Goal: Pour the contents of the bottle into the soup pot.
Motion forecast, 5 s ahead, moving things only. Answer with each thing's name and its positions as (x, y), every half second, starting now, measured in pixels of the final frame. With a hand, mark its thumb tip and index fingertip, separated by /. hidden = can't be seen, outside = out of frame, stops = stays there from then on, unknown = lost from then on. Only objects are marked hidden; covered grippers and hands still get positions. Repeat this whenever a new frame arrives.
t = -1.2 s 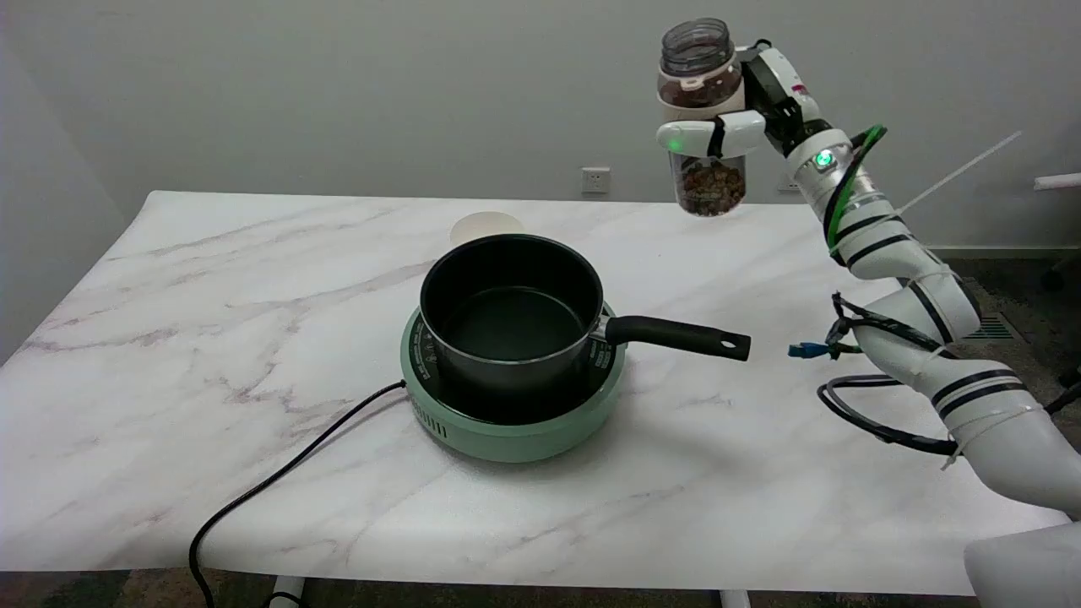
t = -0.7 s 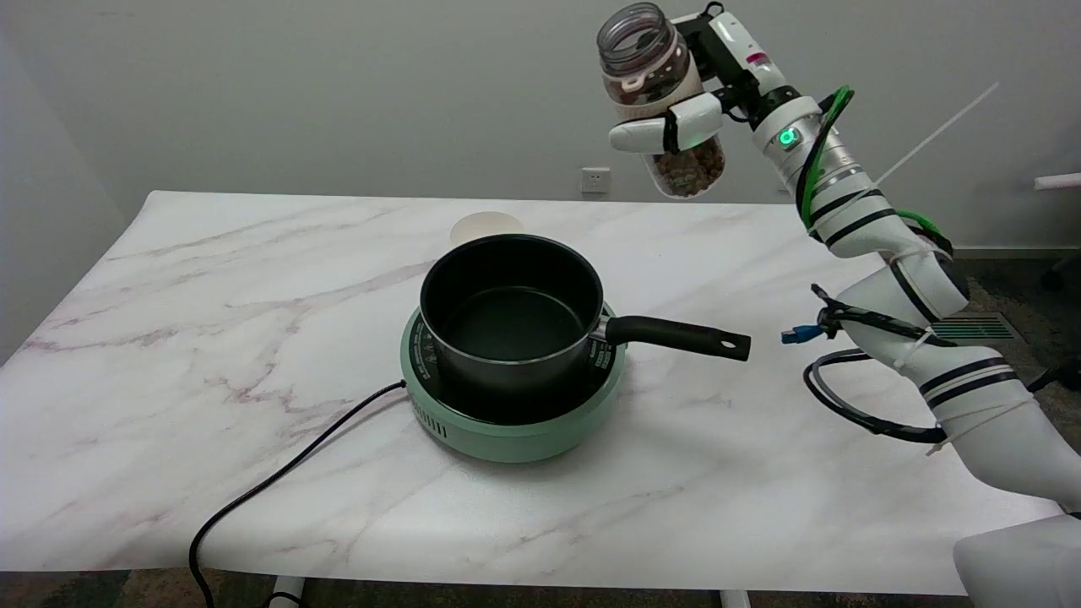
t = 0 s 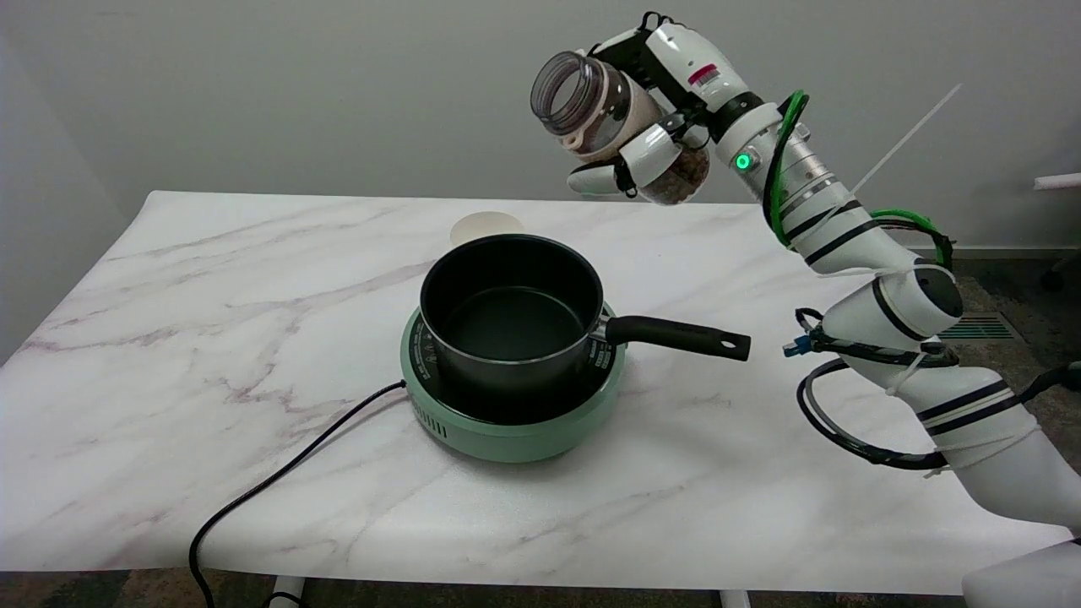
clear bottle with pink sleeve: (622, 125) (615, 139) (620, 134) (615, 139) (612, 136) (610, 133) (608, 133) (617, 146) (626, 158) (638, 170) (656, 192)
white five-fingered robot hand: (569, 181)/(584, 64) (573, 208)/(576, 74) (586, 213)/(579, 71) (586, 221)/(576, 79) (585, 220)/(568, 79) (586, 220)/(562, 80) (591, 221)/(557, 83) (606, 230)/(565, 102) (620, 239)/(573, 120) (632, 250)/(580, 137) (646, 272)/(595, 161)

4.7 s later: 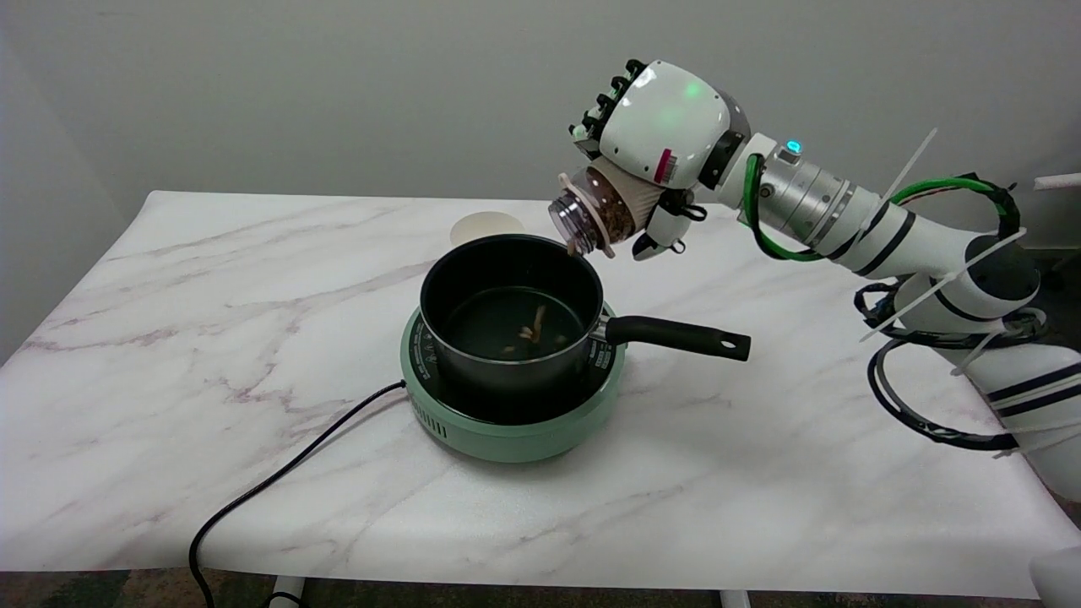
clear bottle with pink sleeve: (644, 174) (664, 204) (679, 218) (672, 205) (665, 191) (656, 179) (642, 171) (628, 162) (620, 159) (613, 154) (612, 150)
white five-fingered robot hand: (635, 255)/(583, 142) (654, 284)/(603, 174) (665, 297)/(618, 186) (658, 285)/(611, 172) (651, 273)/(604, 158) (643, 261)/(594, 146) (633, 251)/(577, 143) (623, 240)/(559, 140) (622, 236)/(551, 139) (615, 233)/(540, 137) (614, 231)/(538, 133)
human hand on the left: outside outside outside outside outside outside outside (377, 22)/(365, 29) (25, 19)/(8, 20) outside outside

